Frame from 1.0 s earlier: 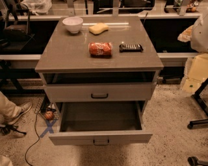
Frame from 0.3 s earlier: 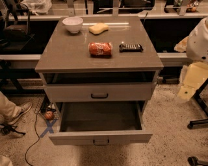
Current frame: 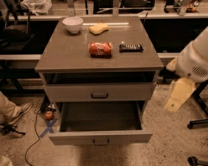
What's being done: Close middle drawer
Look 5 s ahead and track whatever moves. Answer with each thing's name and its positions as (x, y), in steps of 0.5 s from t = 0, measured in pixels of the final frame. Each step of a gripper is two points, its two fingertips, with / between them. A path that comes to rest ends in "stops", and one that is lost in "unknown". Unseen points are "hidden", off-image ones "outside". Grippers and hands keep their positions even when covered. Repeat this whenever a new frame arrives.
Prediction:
grey drawer with black handle: (101, 123) (101, 123) (101, 123) (101, 123) (101, 123) (101, 123) (101, 123) (101, 121) (101, 121) (101, 120) (101, 116)
robot gripper: (168, 114)/(165, 109) (145, 134)/(142, 129) (131, 145)/(128, 141) (128, 146)/(126, 142) (124, 151)/(121, 148) (122, 156)/(120, 152) (124, 157)/(122, 154) (122, 151)/(121, 148) (121, 149)/(120, 146) (123, 146)/(121, 143) (125, 136)/(124, 133)

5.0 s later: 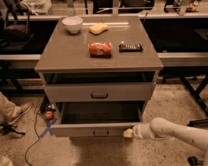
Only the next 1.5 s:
grey drawer with black handle: (101, 116) (101, 109) (101, 104) (101, 104)
robot gripper: (125, 136)/(124, 133) (123, 125)/(122, 122) (120, 119)/(120, 116) (121, 118)/(120, 116)

